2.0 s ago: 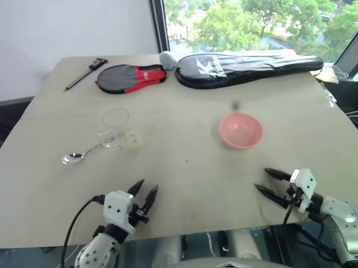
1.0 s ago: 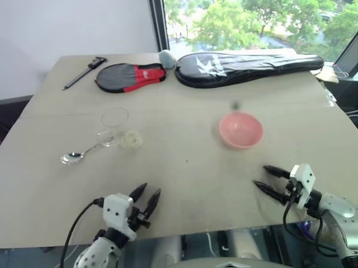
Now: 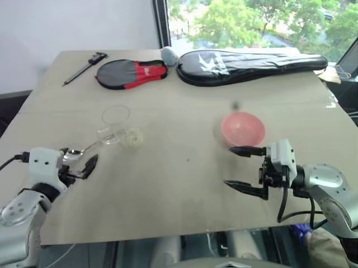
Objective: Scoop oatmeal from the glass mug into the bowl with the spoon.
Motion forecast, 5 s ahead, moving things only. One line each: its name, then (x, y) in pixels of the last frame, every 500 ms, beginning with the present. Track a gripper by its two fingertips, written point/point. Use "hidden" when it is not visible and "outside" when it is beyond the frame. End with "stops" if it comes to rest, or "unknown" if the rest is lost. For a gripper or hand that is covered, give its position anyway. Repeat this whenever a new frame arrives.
metal spoon: (86, 152) (86, 152) (81, 151) (33, 96) (93, 43) (159, 39) (169, 43) (179, 47) (191, 49) (228, 59) (240, 64)
left gripper: (68, 149)/(97, 154) (86, 138)/(105, 145) (81, 150)/(83, 152) (33, 104)/(38, 104) (93, 44)/(98, 45) (156, 36)/(160, 40) (165, 41)/(169, 44) (175, 45)/(178, 49) (158, 31)/(173, 45) (81, 91)/(102, 95) (66, 127)/(86, 127)
right gripper: (229, 149)/(224, 181) (227, 145)/(219, 175) (230, 143)/(220, 173) (229, 127)/(219, 154) (219, 63)/(212, 73) (211, 23)/(205, 25) (211, 23)/(206, 25) (211, 23)/(206, 25) (221, 26)/(217, 28) (254, 40)/(251, 42) (264, 45)/(261, 48)

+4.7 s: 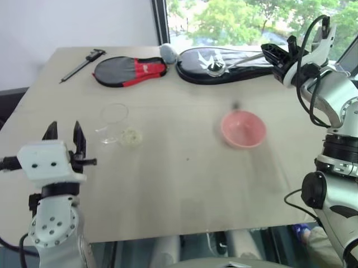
metal spoon: (240, 63) (239, 65) (240, 66) (242, 68) (210, 65) (198, 92) (196, 108) (193, 115) (204, 109) (222, 99) (239, 90)
glass mug with oatmeal: (121, 130) (121, 130) (121, 132) (120, 135) (149, 121) (175, 114) (183, 114) (184, 114) (190, 113) (198, 111) (206, 109)
left gripper: (55, 121)/(77, 121) (74, 132)/(91, 131) (88, 136)/(99, 136) (94, 131)/(99, 132) (128, 109)/(132, 112) (161, 97)/(164, 101) (172, 96)/(174, 99) (174, 96)/(176, 99) (180, 93)/(182, 97) (187, 92)/(189, 95) (194, 90)/(196, 93)
right gripper: (265, 45)/(261, 47) (264, 46)/(260, 48) (264, 47)/(261, 50) (267, 49)/(263, 51) (234, 39)/(231, 41) (214, 67)/(210, 70) (205, 87)/(201, 90) (203, 94)/(199, 97) (219, 87)/(216, 89) (241, 78)/(238, 81) (262, 69)/(259, 72)

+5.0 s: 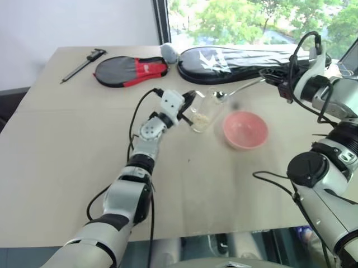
metal spoon: (239, 90) (252, 92) (266, 94) (272, 101) (270, 115) (260, 120) (234, 99) (207, 100) (191, 121) stops
glass mug with oatmeal: (206, 109) (206, 110) (206, 110) (204, 110) (200, 109) (198, 111) (194, 115) (188, 119) (182, 123) stops
left gripper: (194, 90)/(196, 93) (195, 91)/(197, 94) (196, 91)/(199, 94) (194, 91)/(196, 94) (187, 91)/(189, 94) (183, 92)/(186, 95) (179, 96)/(182, 99) (172, 104)/(175, 107) (165, 111)/(168, 115) (150, 118)/(166, 126) (142, 122)/(164, 132)
right gripper: (262, 69)/(259, 72) (279, 74)/(275, 76) (295, 78)/(292, 80) (302, 84)/(299, 86) (295, 94)/(291, 96) (274, 98)/(270, 100) (250, 74)/(247, 76) (227, 67)/(221, 69) (219, 75)/(207, 80) (233, 85)/(219, 89) (241, 90)/(226, 94)

